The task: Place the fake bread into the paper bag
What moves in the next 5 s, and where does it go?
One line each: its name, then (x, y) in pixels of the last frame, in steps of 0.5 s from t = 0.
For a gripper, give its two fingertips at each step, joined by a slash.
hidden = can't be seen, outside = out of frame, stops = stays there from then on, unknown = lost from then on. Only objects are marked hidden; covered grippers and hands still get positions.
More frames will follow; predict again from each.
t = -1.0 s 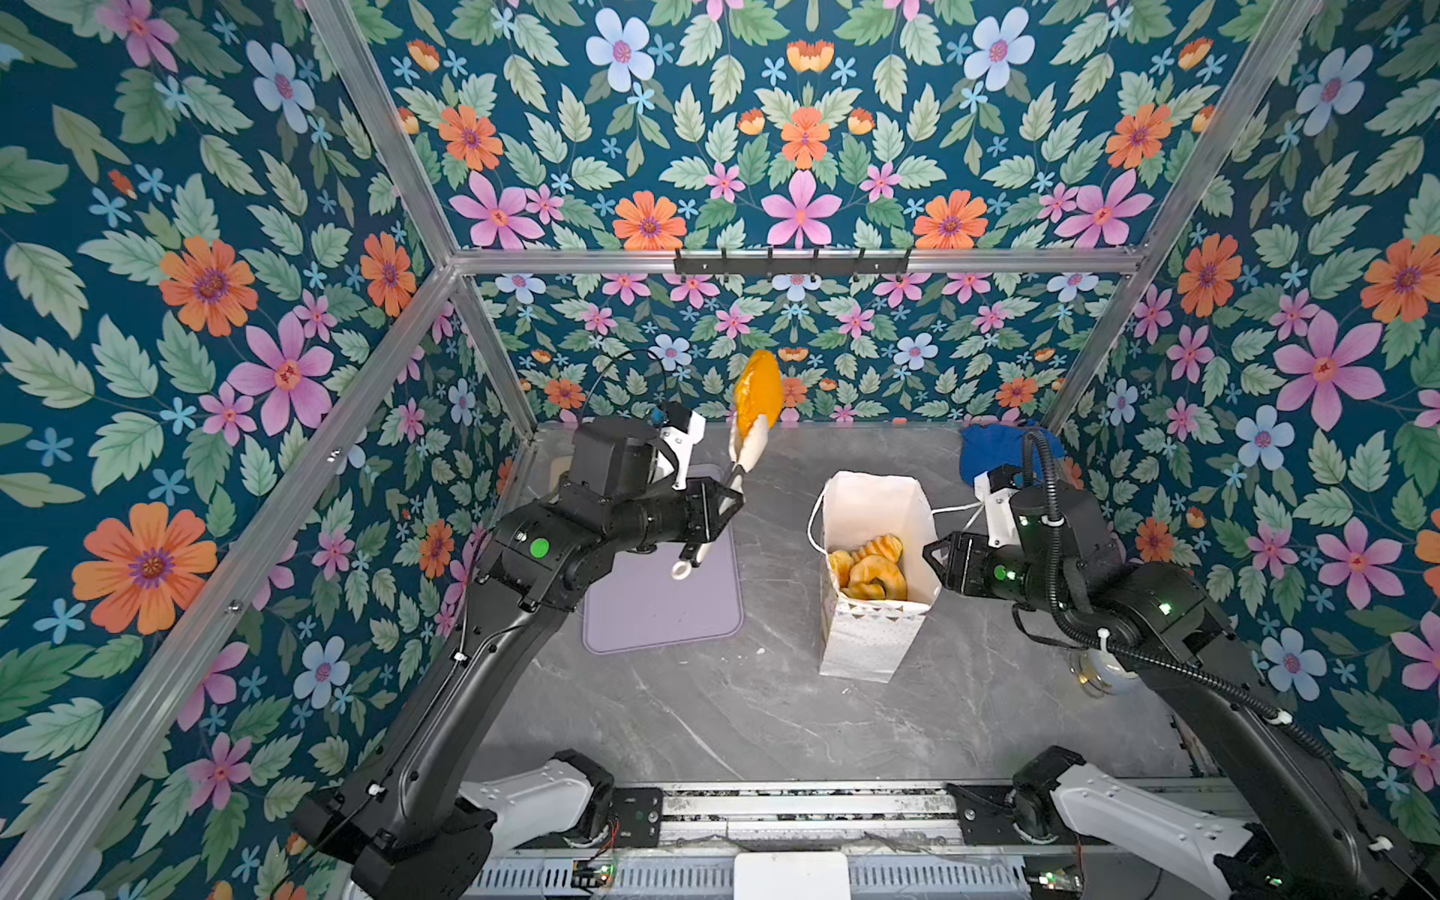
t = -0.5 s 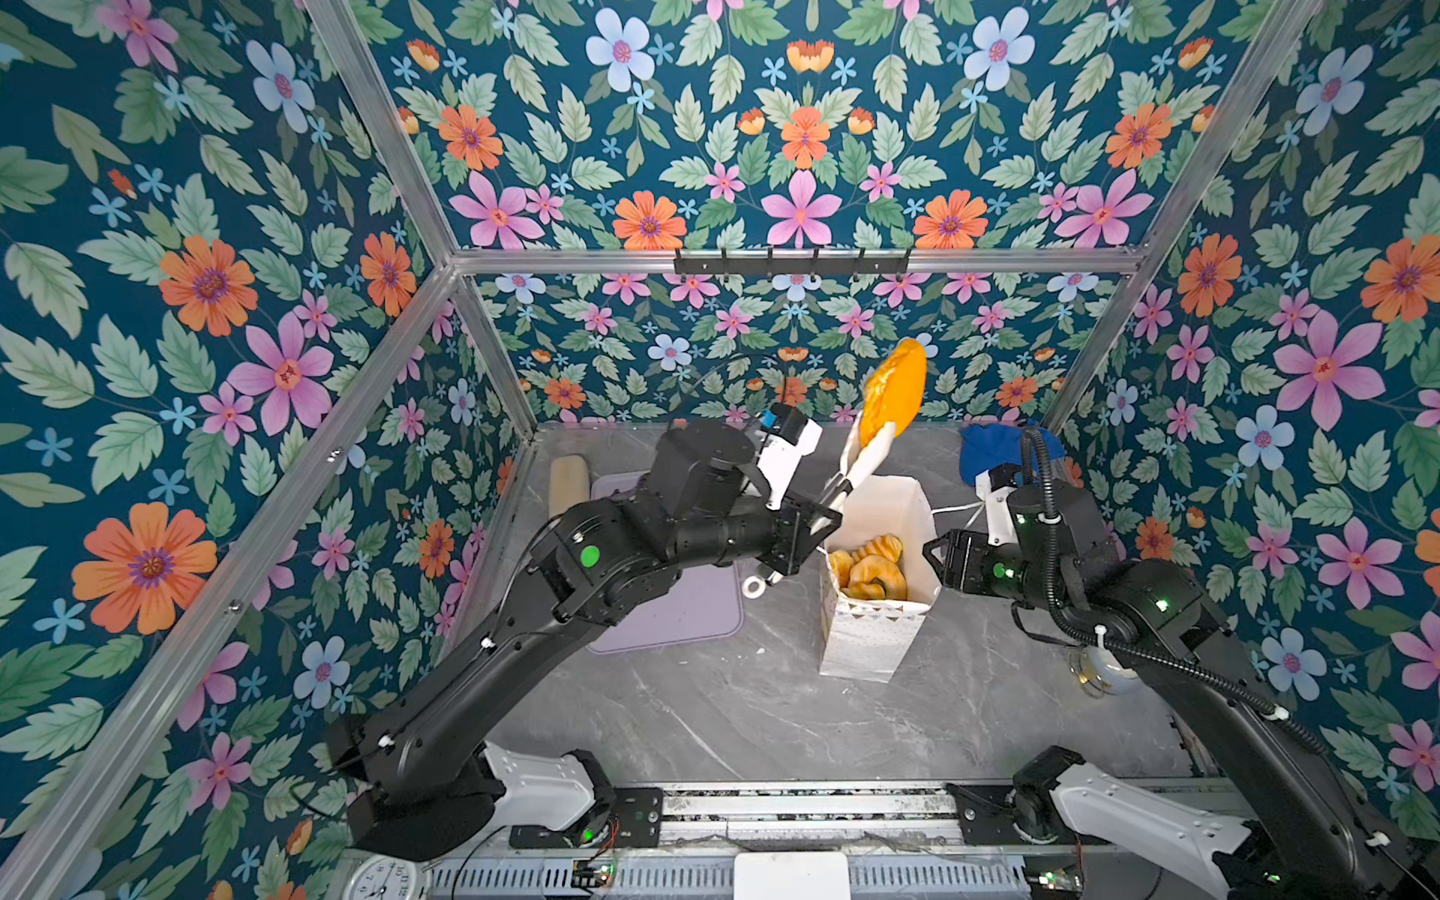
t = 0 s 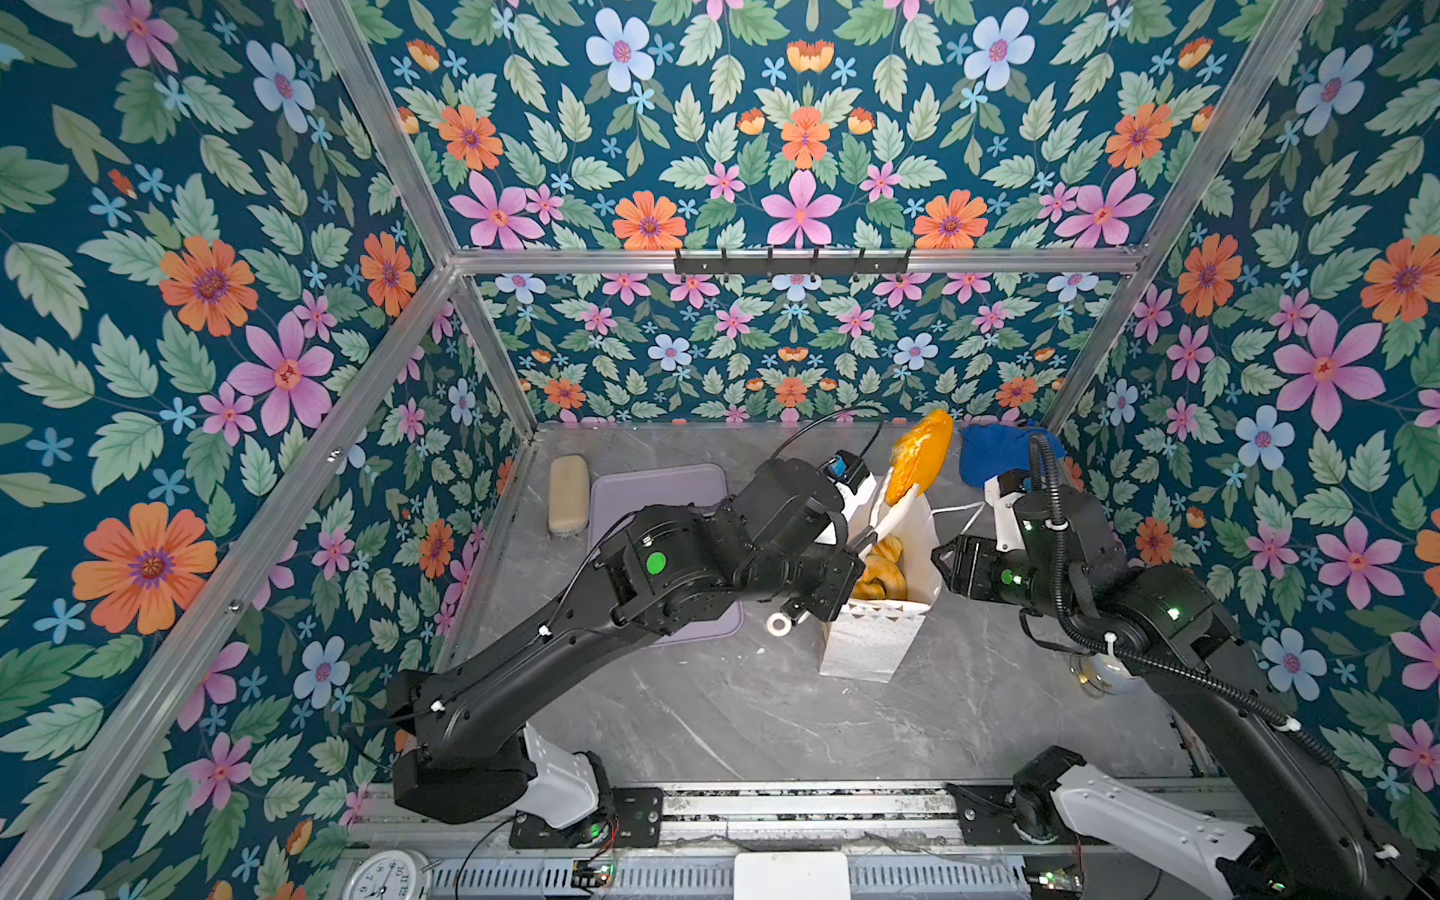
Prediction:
orange fake bread loaf: (918, 459) (884, 503) (875, 531) (855, 533) stops
metal tongs with white tips: (848, 551) (823, 583) (828, 596) (830, 569) (704, 470) (749, 506) (778, 512) (789, 518) (788, 532) stops
robot's left gripper: (849, 562)/(863, 571) (817, 599)/(831, 608) (820, 601)/(841, 614) (830, 581)/(845, 590) (710, 484)/(725, 486) (754, 526)/(765, 526) (778, 527)/(792, 527) (772, 526)/(807, 524) (764, 523)/(813, 520) (731, 485)/(784, 478) (563, 418)/(638, 397)
robot's right gripper: (934, 555)/(969, 560) (936, 554)/(972, 561) (936, 556)/(971, 562) (936, 556)/(971, 562) (935, 554)/(970, 560) (936, 556)/(971, 562) (938, 558)/(974, 564) (938, 558)/(974, 564) (938, 558)/(974, 565) (935, 542)/(981, 550) (1015, 436)/(1081, 458)

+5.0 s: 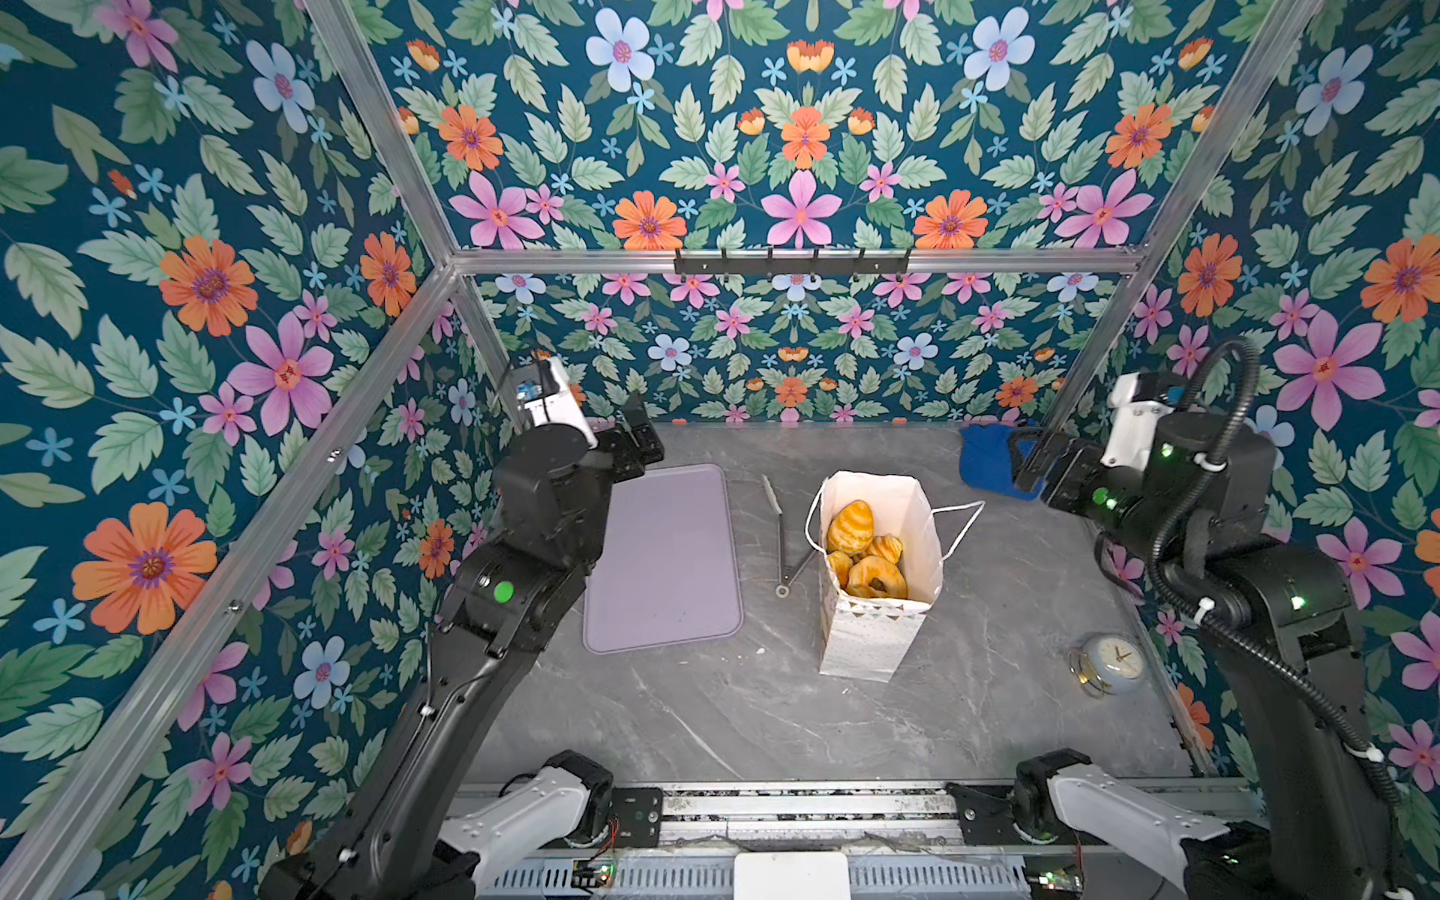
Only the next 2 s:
robot's left gripper: (563, 418)/(638, 397) (542, 519)/(608, 502) (544, 600)/(600, 579) (551, 559)/(608, 541) (547, 551)/(603, 535)
robot's right gripper: (1015, 436)/(1081, 458) (1020, 515)/(1082, 539) (990, 572)/(1047, 591) (969, 549)/(1026, 560) (973, 550)/(1028, 561)

